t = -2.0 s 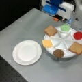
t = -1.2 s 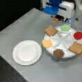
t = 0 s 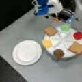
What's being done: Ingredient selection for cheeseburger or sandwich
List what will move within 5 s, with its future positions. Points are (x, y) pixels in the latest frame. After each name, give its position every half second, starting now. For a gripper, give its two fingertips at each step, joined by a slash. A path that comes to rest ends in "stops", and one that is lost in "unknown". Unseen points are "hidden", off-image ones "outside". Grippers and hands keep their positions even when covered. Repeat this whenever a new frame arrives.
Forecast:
gripper: (48, 18)/(57, 18) (48, 20)/(56, 18) (48, 22)/(55, 19) (47, 24)/(53, 21) (46, 25)/(52, 23) (45, 27)/(51, 24) (46, 29)/(52, 26) (47, 30)/(52, 27) (48, 29)/(53, 26) stops

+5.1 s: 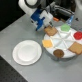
brown bread slice: (51, 31) (51, 30) (50, 29) (46, 23) (42, 24) (36, 28) (31, 32) (29, 36) (25, 39) (24, 42) (24, 43)
gripper: (49, 30)/(53, 27) (50, 29)/(51, 28) (50, 28)/(50, 27) (47, 21)/(47, 20) (41, 20)/(42, 20) (35, 26)/(35, 26) (31, 31)/(31, 30) (29, 35)/(30, 35) (24, 36)/(25, 36) (23, 41)/(24, 41) (24, 42)/(24, 42)

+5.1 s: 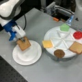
brown bread slice: (24, 43) (25, 45) (27, 48) (26, 48) (26, 48) (26, 50) (27, 51) (27, 53) (28, 53) stops
gripper: (24, 42)/(24, 42) (25, 44)/(25, 44) (26, 46)/(27, 46) (26, 47)/(27, 46) (26, 47)/(27, 47) (26, 47)/(27, 47) (25, 47)/(27, 47) (24, 47)/(28, 46) (19, 44)/(23, 45) (20, 37)/(25, 39) (30, 34)/(37, 36)

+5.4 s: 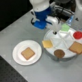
gripper: (45, 29)/(54, 33) (56, 31)/(66, 36) (55, 33)/(65, 38) (55, 32)/(65, 38) (56, 34)/(65, 40) (57, 36)/(66, 41) (57, 37)/(66, 42) (57, 37)/(66, 43) (57, 36)/(66, 42) (58, 36)/(67, 42) (58, 38)/(67, 44)

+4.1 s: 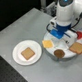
red tomato slice: (78, 35) (78, 35) (78, 35) (78, 35) (75, 32) hidden hidden hidden hidden hidden hidden
brown bread slice: (77, 48) (77, 48) (77, 48) (77, 48) (78, 45) (79, 42) (79, 41) (79, 40) (79, 39) (79, 38) (79, 37)
brown burger patty: (59, 54) (59, 54) (59, 54) (60, 54) (64, 54) (68, 54) (70, 53) (71, 53) (72, 53) (73, 52) (74, 52)
yellow cheese slice: (48, 44) (48, 44) (48, 44) (48, 45) (50, 47) (52, 49) (53, 50) (54, 51) (55, 51) (56, 52) (57, 53)
gripper: (58, 36)/(66, 42) (58, 36)/(67, 42) (58, 38)/(67, 44) (58, 38)/(67, 44) (58, 39)/(68, 43) (57, 40)/(68, 42) (56, 41)/(67, 40) (56, 40)/(67, 39) (57, 41)/(68, 38) (57, 41)/(68, 39) (57, 42)/(68, 39)

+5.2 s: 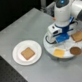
green lettuce leaf: (52, 31) (51, 31) (50, 32) (49, 32) (49, 33) stops
brown bread slice: (78, 36) (78, 35) (77, 34) (77, 34) (77, 33) stops
brown burger patty: (76, 51) (76, 50) (78, 49) (78, 49) (78, 48) stops
yellow cheese slice: (59, 53) (60, 53) (62, 54) (63, 54) (63, 54) stops
gripper: (57, 42)/(67, 38) (57, 43)/(67, 38) (58, 43)/(68, 38) (59, 41)/(69, 37) (62, 34)/(74, 31) (61, 26)/(73, 25) (50, 20)/(62, 19) (48, 20)/(58, 18) (45, 18)/(53, 16) (43, 19)/(50, 17) (44, 23)/(50, 20)

